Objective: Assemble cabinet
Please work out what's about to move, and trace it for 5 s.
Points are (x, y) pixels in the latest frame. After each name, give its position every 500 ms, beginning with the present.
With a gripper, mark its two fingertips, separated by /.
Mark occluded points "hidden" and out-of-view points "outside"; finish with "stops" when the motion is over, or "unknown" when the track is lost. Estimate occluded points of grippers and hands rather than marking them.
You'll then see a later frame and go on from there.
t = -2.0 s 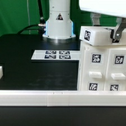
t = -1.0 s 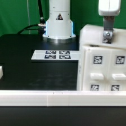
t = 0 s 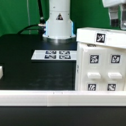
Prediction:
white cabinet top block: (103, 38) (103, 38) (103, 38) (103, 38) (103, 38) (103, 38) (105, 37) (107, 37) (109, 38) stops
white cabinet body with doors: (102, 69) (102, 69) (102, 69) (102, 69) (102, 69) (102, 69) (102, 69) (103, 68) (104, 68) (105, 69) (106, 69)
gripper: (115, 26)/(123, 28) (107, 26)/outside (100, 22)/outside (99, 22)/outside (105, 27)/outside (104, 35)/(125, 32) (106, 37)/(122, 35) (104, 36)/(120, 35) (98, 36)/(122, 37) (95, 36)/(121, 37) (94, 35)/(116, 37)

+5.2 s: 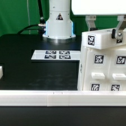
white cabinet top block: (109, 38) (110, 39) (110, 39) (109, 39) (103, 40) stops
white cabinet body with doors: (106, 69) (106, 70) (107, 70) (106, 70) (101, 70) stops
gripper: (94, 36)/(112, 38) (97, 35)/(105, 37) (103, 35)/(100, 37) (108, 34)/(101, 36) (110, 32)/(102, 35) (111, 26)/(105, 28) (93, 23)/(117, 23) (84, 24)/(121, 22) (89, 27)/(125, 25) (91, 28)/(121, 26) (98, 27)/(120, 24)

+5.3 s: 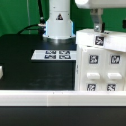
white cabinet top block: (103, 40) (103, 40) (104, 40) (106, 40) (109, 40) (107, 40) (106, 40) (107, 40) (107, 40) (106, 40) (106, 40)
white cabinet body with doors: (101, 70) (101, 70) (102, 69) (103, 69) (105, 69) (104, 69) (104, 69) (105, 70) (104, 69) (103, 69) (103, 69)
gripper: (102, 31)/(125, 28) (100, 36)/(124, 33) (101, 36)/(121, 34) (101, 36)/(120, 34) (97, 35)/(122, 35) (92, 34)/(116, 36) (93, 33)/(112, 36) (97, 32)/(106, 36) (101, 31)/(98, 36) (101, 31)/(99, 38) (101, 32)/(99, 39)

